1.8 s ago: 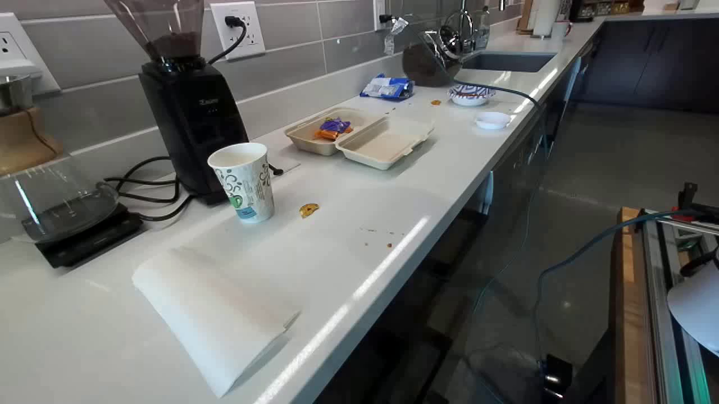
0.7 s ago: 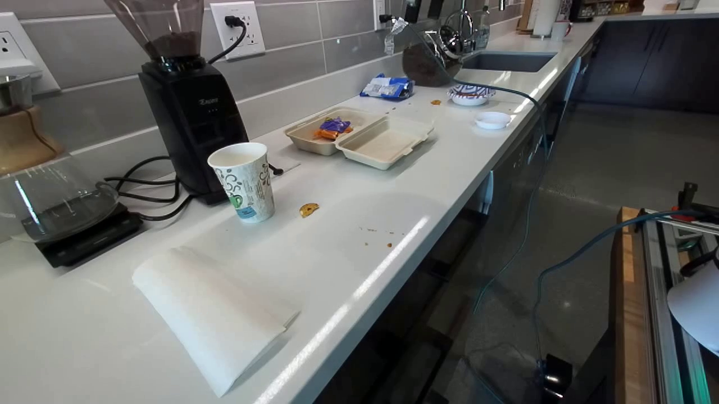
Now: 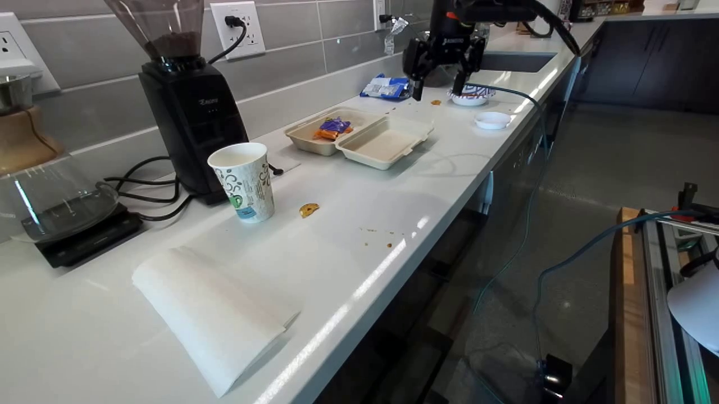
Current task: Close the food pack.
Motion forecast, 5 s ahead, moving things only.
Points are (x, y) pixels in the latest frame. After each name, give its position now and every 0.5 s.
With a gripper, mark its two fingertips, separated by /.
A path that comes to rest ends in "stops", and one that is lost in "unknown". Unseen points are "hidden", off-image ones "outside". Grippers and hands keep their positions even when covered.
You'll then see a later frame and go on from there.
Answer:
gripper: (455, 95)/(418, 100) (447, 129)/(408, 134) (435, 138)/(397, 140) (432, 141)/(397, 141) (427, 141)/(397, 140) (423, 143)/(397, 140) (417, 144)/(403, 143) (419, 144)/(404, 143) (420, 147)/(406, 145) (418, 147)/(409, 146) (416, 144)/(415, 144)

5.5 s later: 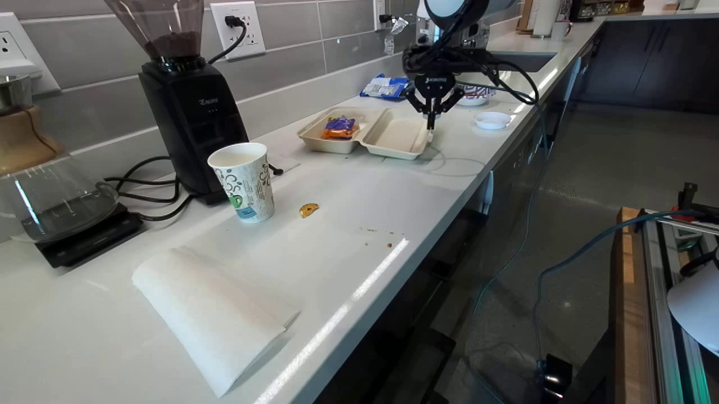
beige clamshell food container: (368, 132) (385, 123) (401, 114) (372, 127) (358, 128) (359, 115) (367, 104) (393, 106) (410, 112) (415, 116) (410, 119)
gripper: (431, 127)/(430, 127) (451, 86)/(450, 86) (443, 69)/(442, 70) (401, 68)/(400, 69) (373, 63)/(373, 64) (367, 61)/(366, 62) (385, 39)/(384, 40) (415, 47)/(414, 48) (428, 55)/(428, 56) (434, 62)/(434, 63) (427, 63)/(427, 64)

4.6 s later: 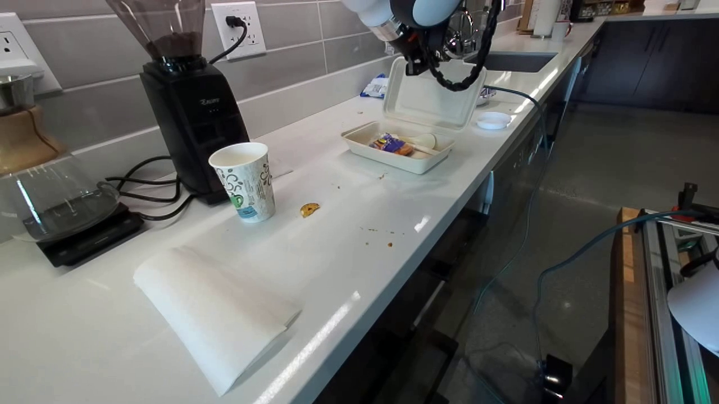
beige clamshell food container: (416, 117) (409, 120) (402, 123) (412, 119) (419, 115) (421, 116) (420, 120) (420, 123) (420, 127) stops
gripper: (434, 62)/(434, 63) (420, 66)/(420, 67) (402, 66)/(402, 67) (410, 48)/(410, 49) (421, 70)/(422, 71) (417, 70)/(417, 71) (413, 86)/(413, 87) (405, 97)/(405, 98) (404, 107)/(404, 108) (404, 121)/(404, 122) (405, 126)/(405, 127)

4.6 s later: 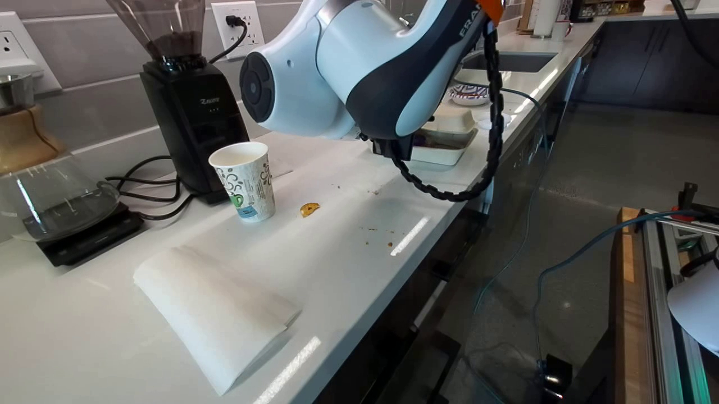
gripper: (405, 122)/(404, 123) (405, 128)/(405, 129) (403, 125)/(399, 145) (399, 122)/(394, 145) (394, 122)/(388, 141) (389, 120)/(381, 140) (386, 126)/(378, 143) (388, 132)/(380, 146) (389, 136)/(381, 150) stops

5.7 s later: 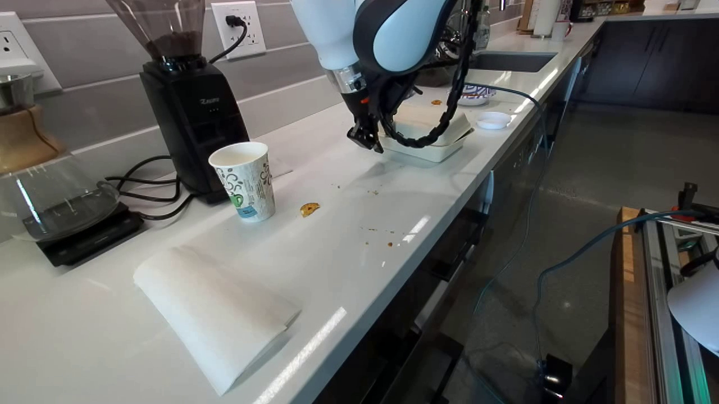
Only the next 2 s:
gripper: (389, 134)/(379, 150) (386, 126)/(373, 145) (382, 83)/(361, 113) (397, 39)/(375, 65) (420, 23)/(399, 42)

